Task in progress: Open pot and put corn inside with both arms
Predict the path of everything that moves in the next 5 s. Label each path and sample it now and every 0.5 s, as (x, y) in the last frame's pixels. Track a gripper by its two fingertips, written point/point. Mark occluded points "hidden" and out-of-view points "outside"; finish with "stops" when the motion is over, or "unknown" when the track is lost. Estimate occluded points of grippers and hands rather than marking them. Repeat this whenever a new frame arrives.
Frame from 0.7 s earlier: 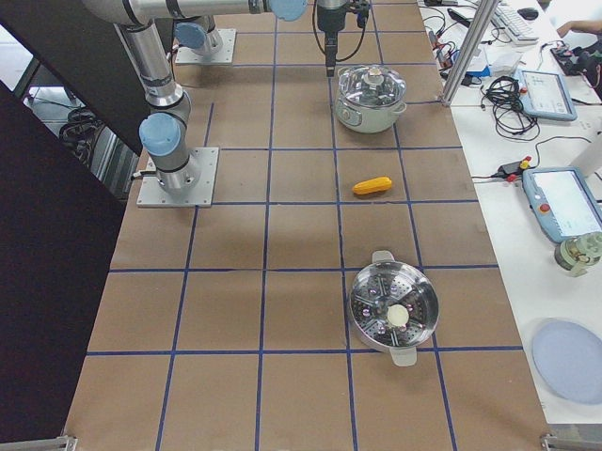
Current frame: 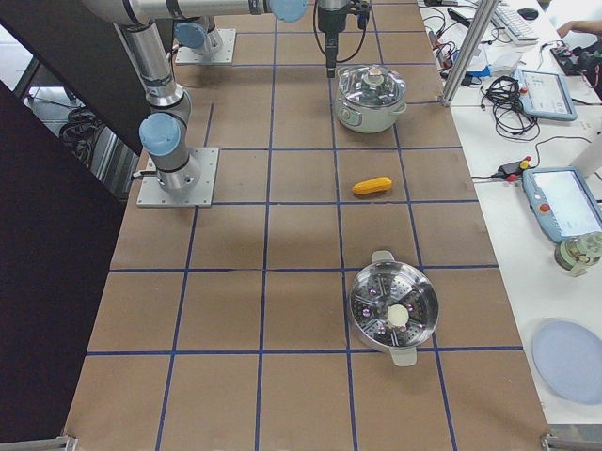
yellow corn cob: (373, 186) (373, 186) (373, 186) (373, 186) (373, 185) (373, 184) (373, 178) (378, 144) (382, 111) (379, 103) (373, 99)
glass pot lid: (372, 84) (372, 84) (372, 84) (372, 84) (372, 83) (372, 83) (371, 78) (368, 50) (365, 22) (362, 26) (359, 36)
right gripper: (330, 78)/(330, 71) (337, 98)/(337, 91) (358, 134)/(358, 125) (379, 168)/(378, 159) (388, 186)/(387, 177) (384, 187)/(383, 179) (382, 182)/(381, 175) (385, 149)/(384, 142) (389, 116)/(388, 109) (385, 108)/(384, 101) (380, 105)/(380, 98)
left gripper: outside outside outside (375, 70)/(374, 64) (376, 72)/(375, 66) (377, 75)/(376, 69) (377, 73)/(376, 68) (372, 45)/(372, 39) (368, 16)/(368, 11) (366, 20)/(365, 15) (363, 30)/(363, 25)

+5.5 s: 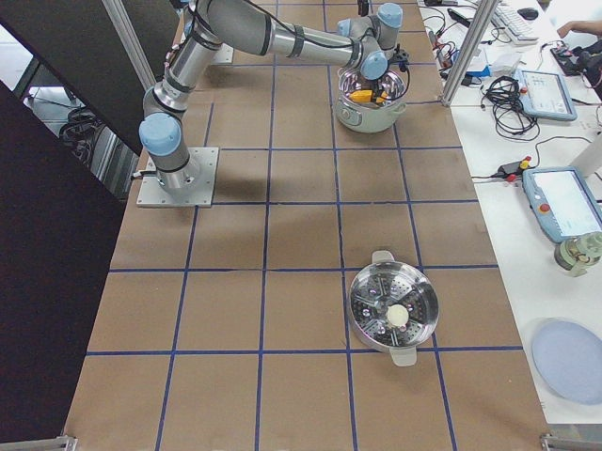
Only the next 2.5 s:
right gripper: (374, 101)/(374, 95) (375, 102)/(375, 93) (369, 81)/(369, 74) (357, 75)/(357, 68) (341, 76)/(341, 69) (325, 77)/(325, 70)
left gripper: (360, 41)/(360, 37) (360, 25)/(360, 20) outside outside outside outside

